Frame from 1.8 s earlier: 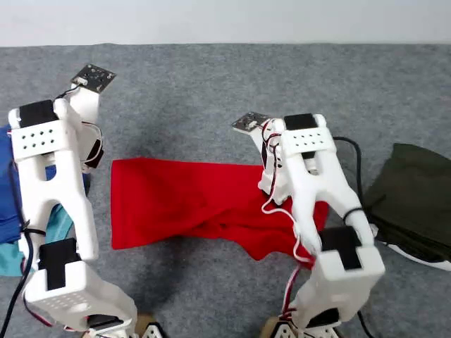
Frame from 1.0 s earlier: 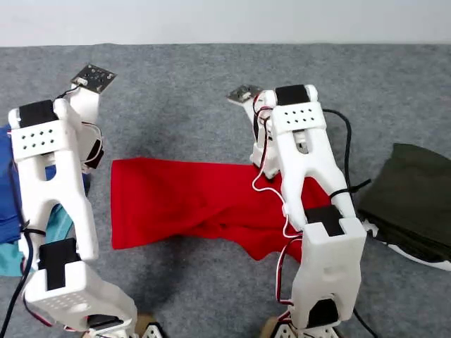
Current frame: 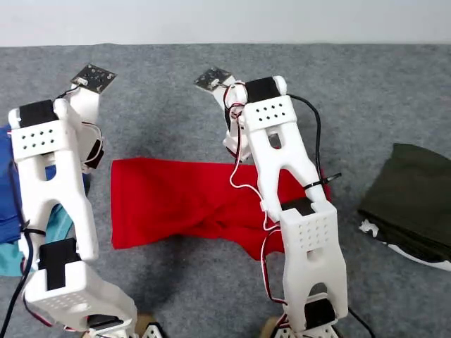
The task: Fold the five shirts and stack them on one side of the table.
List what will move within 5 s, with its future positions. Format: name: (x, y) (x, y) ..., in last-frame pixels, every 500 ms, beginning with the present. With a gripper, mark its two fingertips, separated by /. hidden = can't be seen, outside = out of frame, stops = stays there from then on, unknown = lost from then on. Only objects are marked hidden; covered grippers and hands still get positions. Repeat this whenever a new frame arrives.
left gripper: (78, 176)/(82, 176) (78, 176)/(82, 176) (78, 176)/(82, 176) (77, 176)/(82, 176) (76, 181)/(81, 181) (74, 199)/(79, 199) (73, 214)/(78, 214) (74, 216)/(80, 216) (76, 217)/(81, 217) (88, 216)/(93, 217) (109, 206)/(115, 207)
right gripper: (241, 161)/(248, 158) (233, 171)/(241, 168) (234, 180)/(242, 176) (255, 179)/(262, 176) (232, 180)/(240, 176) (264, 190)/(274, 185) (290, 199)/(301, 194) (292, 206)/(300, 202) (305, 223)/(311, 220) (324, 240)/(329, 238) (324, 220)/(333, 218)

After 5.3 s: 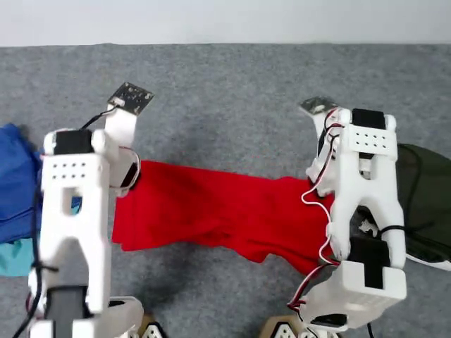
left gripper: (116, 193)/(123, 194) (128, 180)/(141, 182) (134, 178)/(139, 180) (122, 162)/(128, 164) (118, 160)/(126, 162) (123, 163)/(133, 165) (167, 190)/(178, 193) (205, 213)/(213, 217) (216, 227)/(222, 232) (215, 232)/(220, 236) (218, 229)/(224, 234)
right gripper: (322, 197)/(335, 195) (317, 187)/(328, 185) (318, 186)/(327, 184) (319, 186)/(328, 184) (322, 186)/(332, 184) (330, 188)/(339, 187) (355, 218)/(364, 219) (365, 242)/(373, 245) (364, 248)/(372, 251) stops

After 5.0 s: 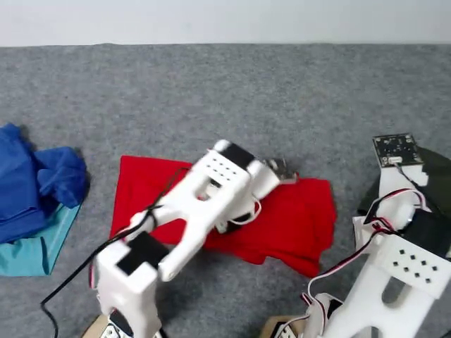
left gripper: (218, 229)/(224, 234) (195, 232)/(200, 236) (185, 227)/(191, 231) (213, 235)/(218, 240) (243, 249)/(247, 260) (256, 256)/(260, 268) (263, 254)/(267, 267) (270, 251)/(274, 265) (268, 260)/(271, 268) (260, 239)/(263, 245) (257, 215)/(261, 223)
right gripper: (366, 246)/(374, 249) (362, 242)/(370, 245) (361, 242)/(369, 245) (372, 245)/(380, 248) (414, 260)/(421, 265) (424, 264)/(431, 270) stops

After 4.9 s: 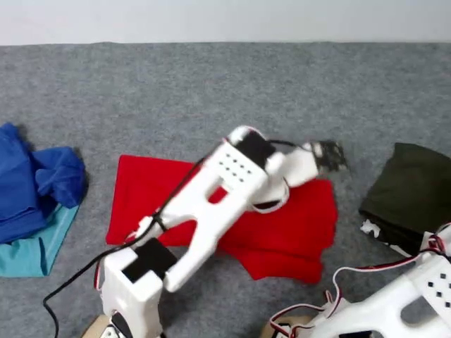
left gripper: (252, 206)/(256, 212) (280, 254)/(283, 268) (268, 267)/(270, 275) (262, 261)/(265, 267) (252, 236)/(255, 242) (237, 201)/(242, 209) (264, 258)/(268, 270) (264, 264)/(267, 273) (256, 248)/(259, 253) (243, 215)/(247, 220) (228, 198)/(234, 203)
right gripper: (424, 265)/(431, 271) (420, 266)/(426, 272) (420, 266)/(426, 272) (420, 266)/(426, 272) (420, 266)/(426, 272) (419, 267)/(426, 273) (419, 267)/(426, 273) (419, 267)/(426, 273) (417, 266)/(424, 272) (372, 259)/(380, 262) (309, 253)/(319, 250)

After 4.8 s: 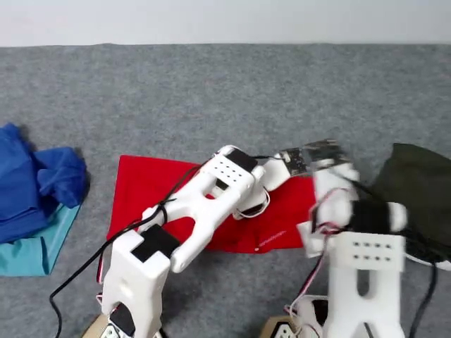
left gripper: (238, 214)/(243, 219) (212, 173)/(219, 179) (156, 153)/(164, 157) (100, 134)/(108, 135) (79, 134)/(87, 135) (66, 140)/(75, 140) (66, 140)/(75, 140) (53, 146)/(62, 145) (48, 148)/(56, 148) (47, 149)/(56, 148) (46, 153)/(55, 152)
right gripper: (314, 250)/(324, 249) (300, 256)/(312, 253) (290, 263)/(300, 260) (280, 270)/(287, 266) (277, 252)/(283, 249) (276, 227)/(280, 225) (290, 234)/(295, 231) (263, 221)/(268, 218) (252, 214)/(257, 212) (236, 220)/(242, 217) (244, 213)/(250, 209)

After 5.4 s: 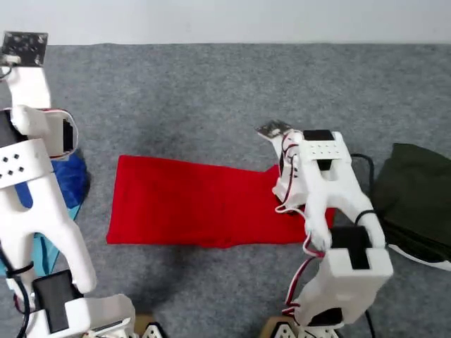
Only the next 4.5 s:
red shirt: (218, 205) (218, 205) (218, 205) (217, 204) (215, 203) (204, 199) (232, 201) (253, 202) (259, 202) (259, 202)
left gripper: (53, 163)/(62, 163) (75, 177)/(91, 178) (97, 190)/(120, 194) (113, 196)/(130, 200) (123, 197)/(127, 199) (104, 186)/(108, 187) (184, 185)/(188, 188) (252, 189)/(256, 192) (281, 189)/(287, 195) (278, 179)/(286, 189)
right gripper: (291, 213)/(297, 211) (324, 214)/(330, 213) (357, 215)/(362, 216) (372, 216)/(378, 218) (374, 217)/(380, 219) (374, 217)/(380, 219) (398, 226)/(403, 229) (412, 231)/(417, 234) outside outside

